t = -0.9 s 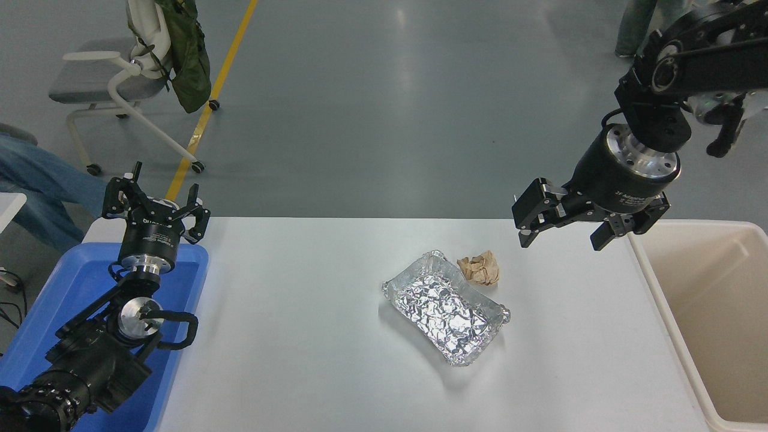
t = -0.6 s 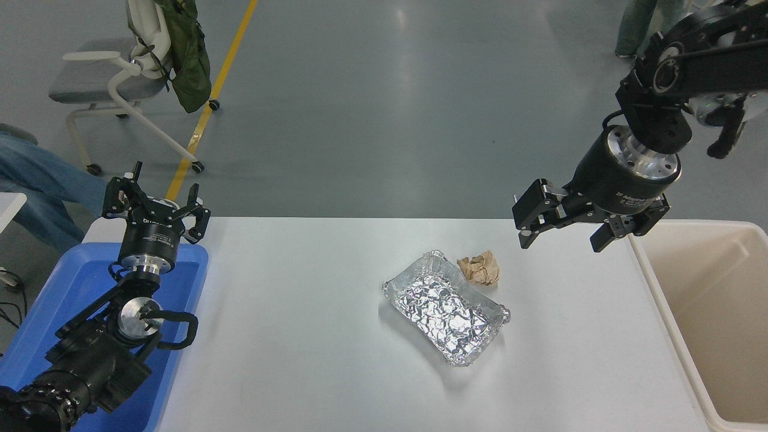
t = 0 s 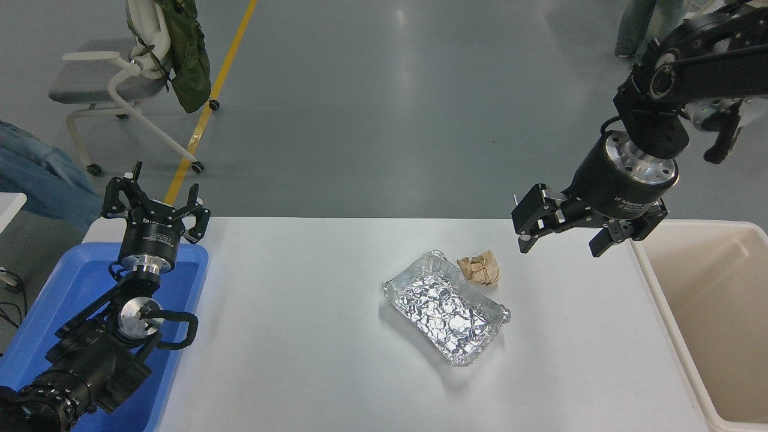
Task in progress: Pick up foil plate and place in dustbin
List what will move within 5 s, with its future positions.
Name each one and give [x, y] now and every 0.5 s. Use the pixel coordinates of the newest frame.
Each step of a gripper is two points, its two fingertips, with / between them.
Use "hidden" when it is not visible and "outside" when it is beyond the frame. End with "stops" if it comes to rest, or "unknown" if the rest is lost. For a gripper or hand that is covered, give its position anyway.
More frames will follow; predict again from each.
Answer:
crumpled foil tray: [445, 307] [445, 307] [445, 307] [445, 307] [445, 307] [444, 307] [441, 306] [438, 310] [445, 328] [451, 296] [459, 251]
robot's right gripper: [531, 248]/[597, 251] [531, 253]/[597, 257] [524, 272]/[588, 276] [499, 260]/[551, 277] [481, 298]/[528, 318] [473, 318]/[513, 340] [485, 340]/[485, 340] [491, 339]/[491, 339] [503, 349]/[503, 349] [524, 317]/[524, 317] [544, 257]/[544, 257]

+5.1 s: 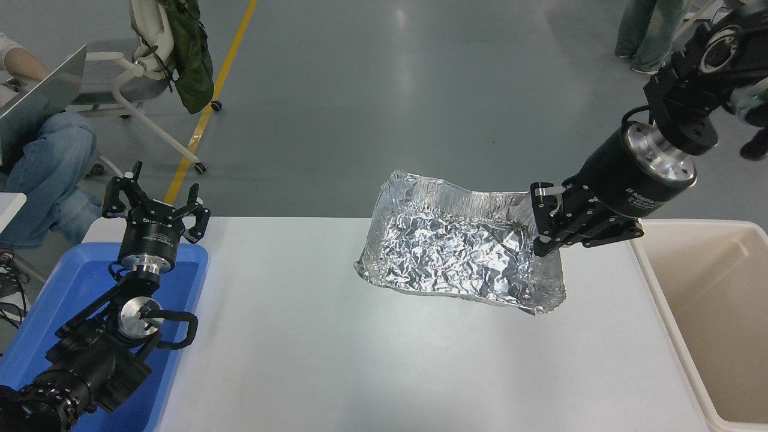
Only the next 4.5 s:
crumpled foil tray: [461, 242] [554, 210] [682, 206] [742, 237] [758, 274] [761, 295] hidden hidden hidden hidden
robot's right gripper: [545, 252]/[545, 252] [631, 232]/[631, 232] outside outside outside outside outside [767, 266]/outside [672, 224]/[735, 242] [594, 228]/[664, 230]

